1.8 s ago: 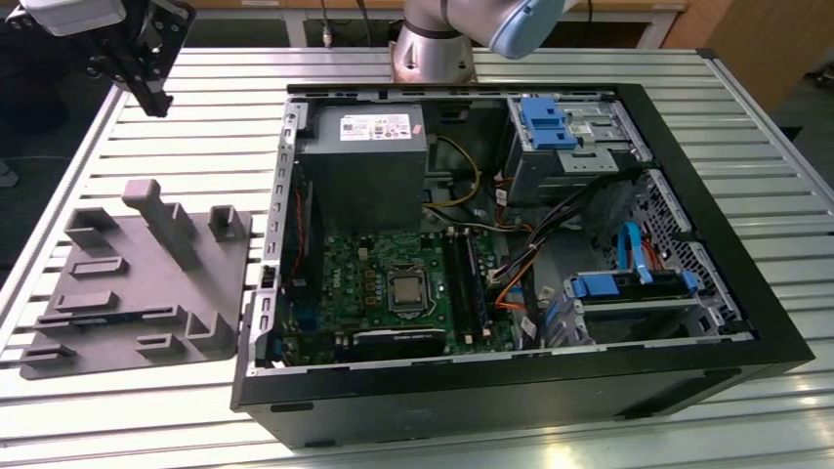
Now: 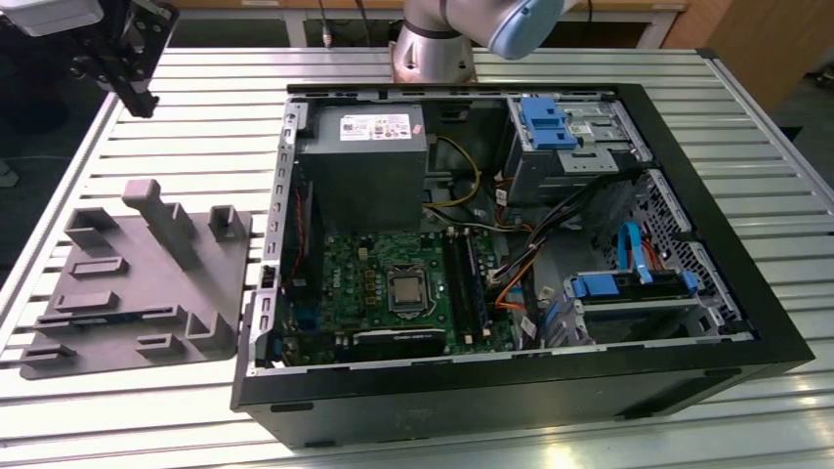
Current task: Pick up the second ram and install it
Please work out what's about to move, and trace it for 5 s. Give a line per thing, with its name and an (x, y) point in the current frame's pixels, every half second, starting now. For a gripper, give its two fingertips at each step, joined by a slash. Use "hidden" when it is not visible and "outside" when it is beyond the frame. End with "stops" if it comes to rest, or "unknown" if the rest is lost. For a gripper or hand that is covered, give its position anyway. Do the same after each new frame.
gripper: (147, 117)/(146, 117) (141, 118)/(141, 118) (135, 118)/(135, 118) (131, 120)/(130, 120) (128, 122)/(127, 122) (126, 124)/(125, 124) (123, 125)/(123, 125) (122, 126)/(121, 126) (121, 128)/(120, 128) (119, 131)/(118, 131) (116, 136)/(116, 136)

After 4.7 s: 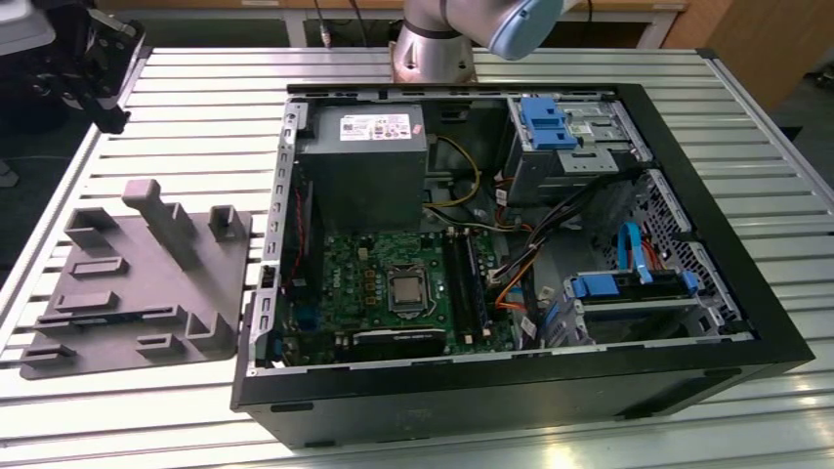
gripper: (118, 133)/(117, 133) (116, 137)/(115, 137) (113, 141)/(113, 141) (111, 145)/(110, 145) (108, 148)/(108, 148) (106, 151)/(106, 151) (104, 153)/(103, 153) (102, 155)/(101, 155) (99, 157)/(99, 157) stops

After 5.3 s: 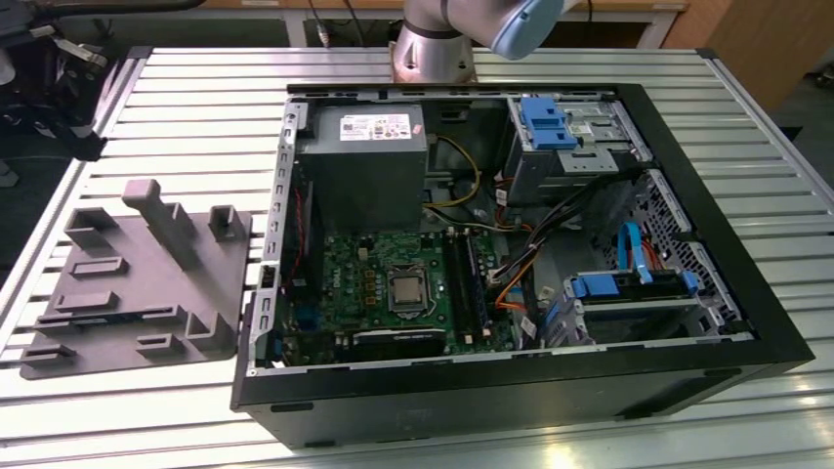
gripper: (94, 160)/(94, 160) (93, 162)/(92, 162) (90, 163)/(89, 163) (86, 165)/(86, 165) (84, 167)/(83, 167) (81, 169)/(80, 169) (78, 170)/(77, 170) (76, 172)/(75, 172) (73, 173)/(72, 173) (70, 175)/(70, 175) (68, 178)/(67, 178)

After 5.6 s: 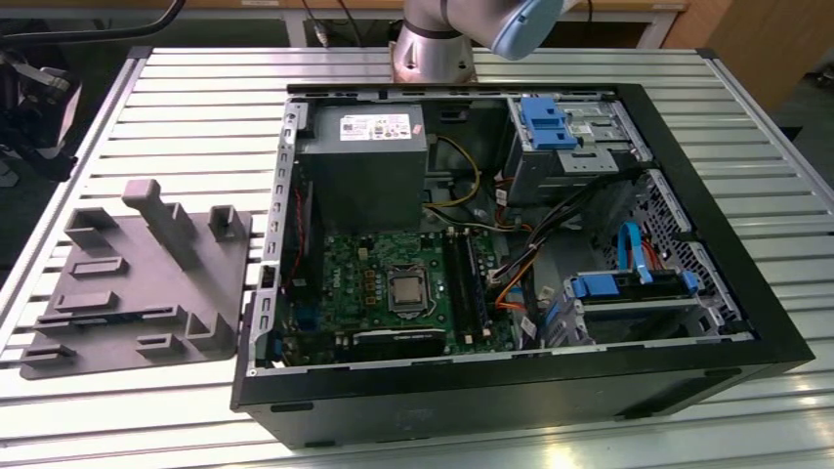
gripper: (64, 181)/(64, 181) (63, 183)/(62, 183) (61, 185)/(60, 185) (58, 187)/(58, 187) (56, 189)/(55, 189) (53, 191)/(53, 191) (51, 194)/(50, 194) (49, 197)/(48, 197) (47, 201)/(47, 201) (46, 203)/(45, 203) (43, 206)/(43, 206)

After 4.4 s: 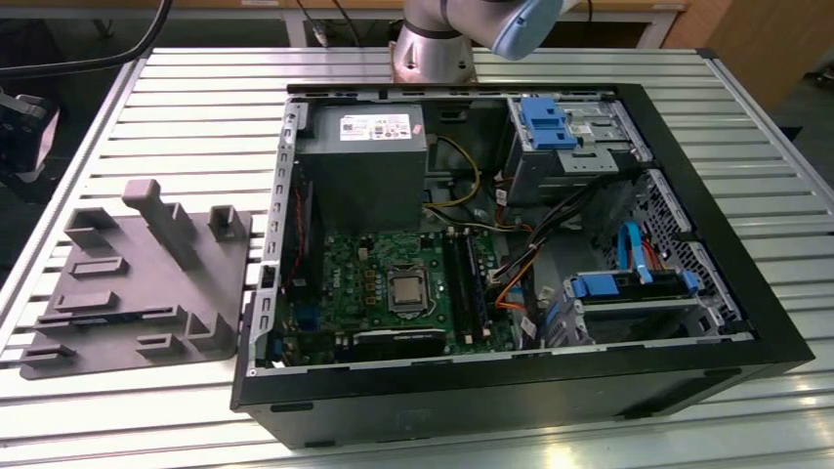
gripper: (46, 203)/(45, 203) (44, 206)/(43, 206) (42, 209)/(41, 209) (40, 212)/(39, 212) (39, 215)/(38, 215) (39, 218)/(38, 218) (39, 220)/(38, 220) stops

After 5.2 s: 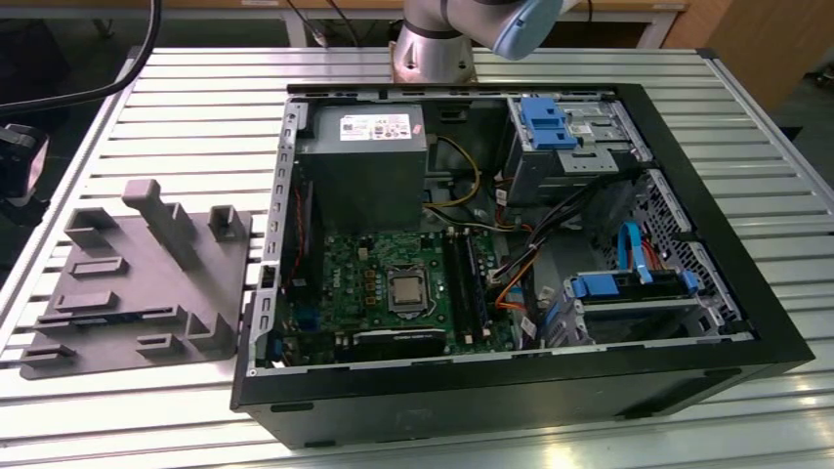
gripper: (38, 225)/(37, 225) (37, 226)/(36, 226) (35, 227)/(35, 227) (34, 229)/(33, 229) (33, 231)/(32, 231) (32, 233)/(31, 233) (31, 234)/(31, 234) (31, 236)/(30, 236) stops

